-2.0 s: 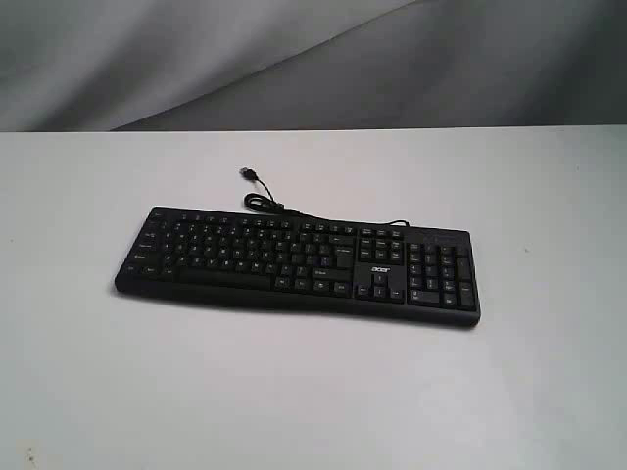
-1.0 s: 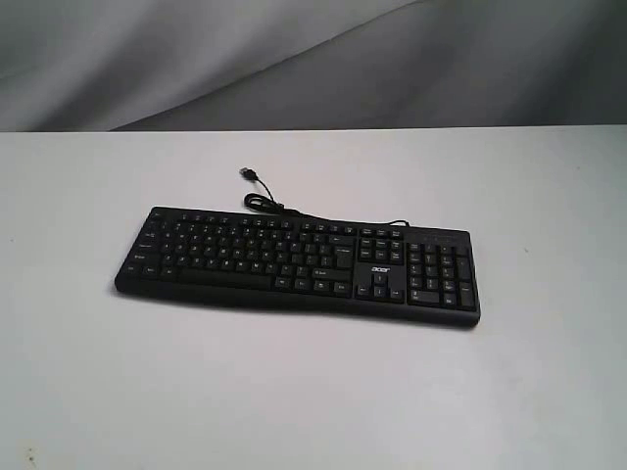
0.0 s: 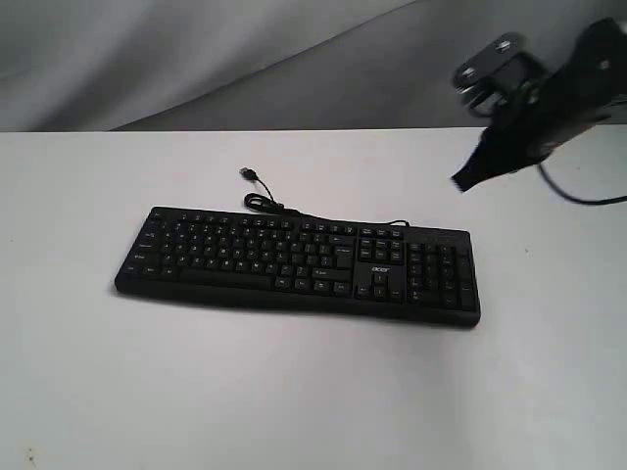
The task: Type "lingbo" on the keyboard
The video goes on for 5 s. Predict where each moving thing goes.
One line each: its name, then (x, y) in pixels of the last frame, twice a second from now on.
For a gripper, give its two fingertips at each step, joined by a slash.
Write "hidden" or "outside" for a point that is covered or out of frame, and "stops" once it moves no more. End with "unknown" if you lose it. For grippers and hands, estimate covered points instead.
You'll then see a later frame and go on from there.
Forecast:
robot's right gripper: (485, 161)/(485, 161) (253, 216)/(253, 216) (268, 242)/(268, 242) (273, 251)/(273, 251) (278, 254)/(278, 254) (263, 222)/(263, 222) (256, 231)/(256, 231) (257, 236)/(257, 236) (258, 238)/(258, 238) (260, 240)/(260, 240) (254, 235)/(254, 235)

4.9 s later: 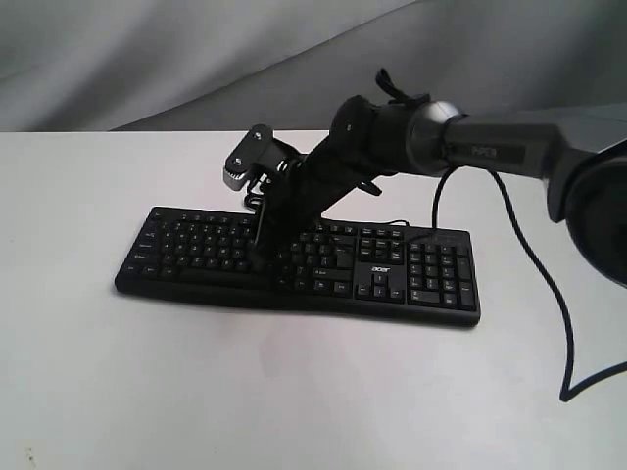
robot's right gripper: (257, 236)/(257, 236) (229, 251)/(229, 251) (233, 260)/(233, 260) (235, 260)/(235, 260) (218, 232)/(218, 232) (218, 246)/(218, 246) (219, 250)/(219, 250) (220, 248)/(220, 248) (218, 258)/(218, 258) (219, 260)/(219, 260) (224, 254)/(224, 254)

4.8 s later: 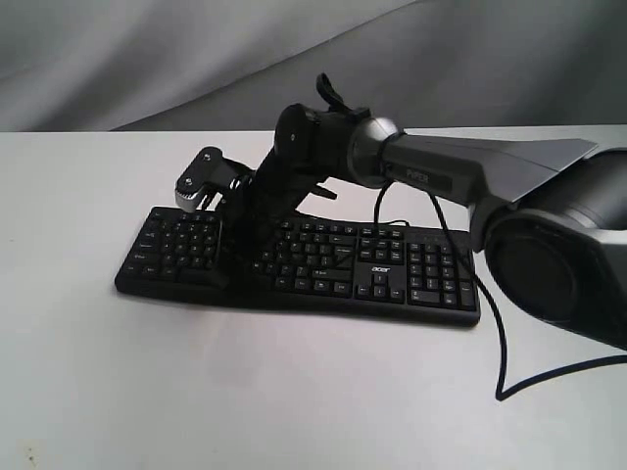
robot's right gripper: (220, 262)/(220, 262) (247, 233)/(247, 233) (276, 239)/(276, 239) (274, 237)/(274, 237) (275, 240)/(275, 240) (273, 62)/(273, 62) outside outside outside outside outside

